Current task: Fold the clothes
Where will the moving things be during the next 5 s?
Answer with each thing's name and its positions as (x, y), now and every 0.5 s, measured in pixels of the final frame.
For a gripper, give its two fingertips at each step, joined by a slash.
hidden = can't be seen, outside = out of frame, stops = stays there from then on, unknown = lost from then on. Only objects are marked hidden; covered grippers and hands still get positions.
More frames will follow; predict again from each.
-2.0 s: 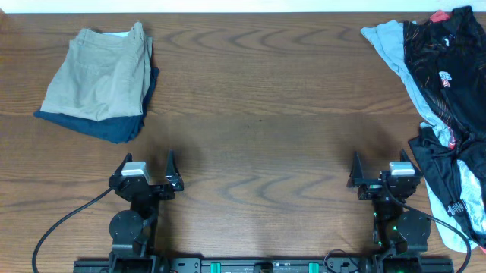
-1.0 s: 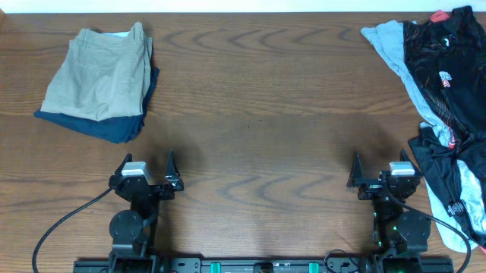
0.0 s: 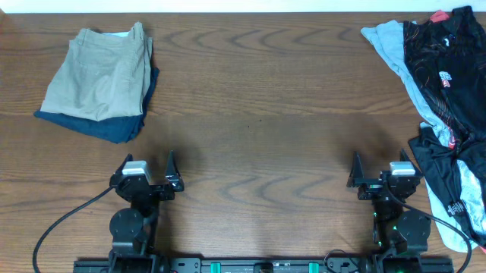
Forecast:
black patterned cycling jersey: (453, 106) (453, 106) (453, 106) (453, 106) (453, 106) (453, 106) (452, 105) (435, 101) (392, 109) (363, 127) (361, 129)
robot's left gripper: (130, 158)/(171, 157) (131, 150)/(172, 148) (142, 139)/(182, 138) (155, 137)/(192, 136) (156, 135)/(193, 134) (156, 134)/(193, 134) (156, 134)/(193, 134) (156, 134)/(193, 134) (156, 134)/(193, 134) (157, 134)/(193, 134) (173, 129)/(207, 128)
robot's right gripper: (357, 153)/(399, 151) (361, 155)/(402, 156) (374, 145)/(413, 153) (404, 131)/(434, 143) (418, 133)/(444, 147) (419, 136)/(436, 145) (430, 141)/(430, 141) (412, 73)/(412, 73) (313, 102)/(313, 102) (288, 101)/(321, 89) (333, 94)/(375, 96)

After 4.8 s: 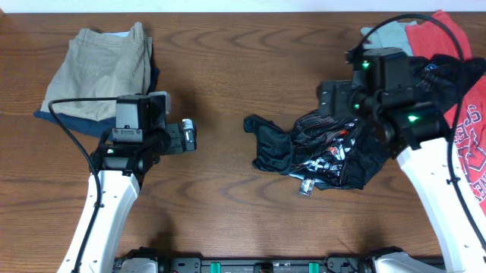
black patterned cycling jersey: (361, 129) (361, 129) (362, 129) (329, 117) (265, 95) (261, 96) (260, 96) (260, 96) (258, 101) (255, 110) (252, 117)
robot's left gripper: (161, 130)/(197, 128) (205, 139)/(237, 143) (256, 143)/(283, 152) (247, 120)/(248, 120) (156, 86)/(186, 73) (213, 112)/(244, 108) (238, 133)/(265, 125) (249, 132)/(255, 130) (235, 135)/(235, 135) (182, 173)/(197, 168) (179, 183)/(206, 172)
robot's right gripper: (321, 90)/(362, 89) (343, 94)/(385, 100) (347, 96)/(387, 105) (350, 99)/(391, 108) (353, 100)/(395, 109) (353, 101)/(395, 110) (353, 102)/(395, 111) (353, 102)/(395, 111) (355, 102)/(396, 111) (354, 116)/(395, 125) (358, 121)/(398, 133)

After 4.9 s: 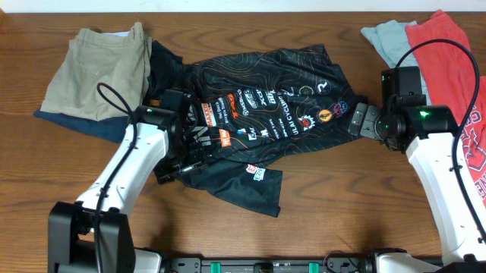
robot's left gripper: (177, 178)/(205, 168) (190, 188)/(214, 174) (201, 165)/(217, 157) (203, 161)/(222, 155) (206, 165)/(226, 156) (213, 166)/(214, 166) (204, 169)/(205, 169) (183, 192)/(183, 192) (171, 196)/(187, 188) (175, 190)/(195, 180) (185, 189)/(186, 189)

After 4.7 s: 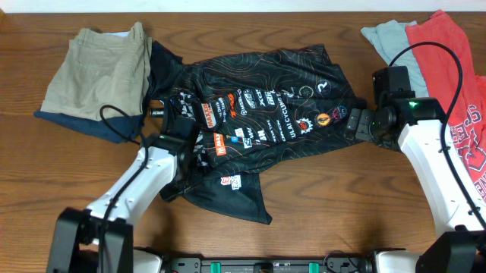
black patterned cycling jersey: (246, 121) (244, 122) (243, 122) (245, 123) (245, 123) (245, 123) (245, 123) (245, 123) (245, 123) (245, 118) (247, 99)
robot's left gripper: (179, 193)/(192, 186) (184, 190)/(184, 189) (167, 185)/(168, 184) (156, 178)/(157, 177) (157, 170)/(158, 169) (157, 167)/(158, 167) (157, 167)/(158, 166) (157, 167)/(158, 166) (157, 167)/(158, 166) (158, 159)/(158, 158) (150, 124)/(151, 124)
robot's right gripper: (354, 130)/(393, 141) (354, 130)/(393, 141) (351, 120)/(389, 131) (338, 120)/(371, 132) (339, 117)/(367, 129) (345, 120)/(371, 131) (348, 127)/(367, 136) (353, 127)/(361, 131) (353, 128)/(360, 131) (357, 136)/(357, 136) (391, 104)/(391, 104)

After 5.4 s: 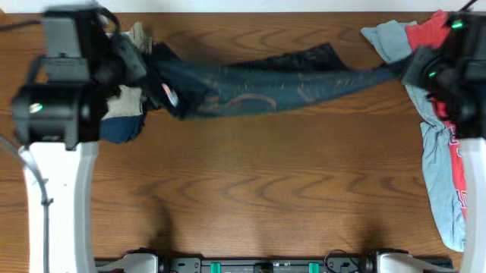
black patterned cycling jersey: (247, 82) (246, 61) (274, 70) (291, 64) (343, 54) (395, 44) (385, 43) (376, 42) (318, 72) (287, 99) (322, 102)
robot's left gripper: (123, 49)/(124, 49) outside outside outside outside outside (198, 36)/(198, 35) (193, 37)/(194, 37) (178, 36)/(179, 35) (176, 36)/(177, 36) (181, 52)/(182, 51)
robot's right gripper: (421, 60)/(421, 60) outside outside outside outside (473, 16)/(473, 16) (456, 9)/(456, 9) (335, 2)/(335, 2) (284, 3)/(284, 3) (275, 30)/(275, 30) (421, 28)/(421, 28)

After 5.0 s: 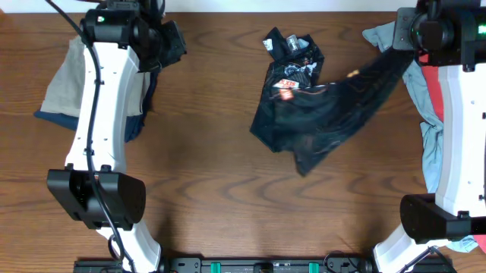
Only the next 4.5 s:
black patterned cycling jersey: (322, 102) (327, 102) (327, 102) (327, 102) (327, 102) (327, 102) (320, 102) (299, 92) (274, 84) (258, 95)
robot's left gripper: (181, 52)/(182, 51) (210, 83)/(219, 81) (246, 119)/(269, 119) (259, 124)/(281, 126) (281, 133)/(302, 137) (287, 137)/(299, 140) (275, 140)/(276, 140) (169, 53)/(170, 52) (93, 23)/(94, 23) (112, 16)/(113, 16)
robot's right gripper: (421, 28)/(421, 28) (430, 28)/(431, 28) (429, 33)/(429, 33) (428, 35)/(429, 35) (427, 35)/(428, 35) (427, 36)/(427, 36) (427, 37)/(427, 37) (433, 37)/(433, 37) outside (482, 2)/(482, 2)

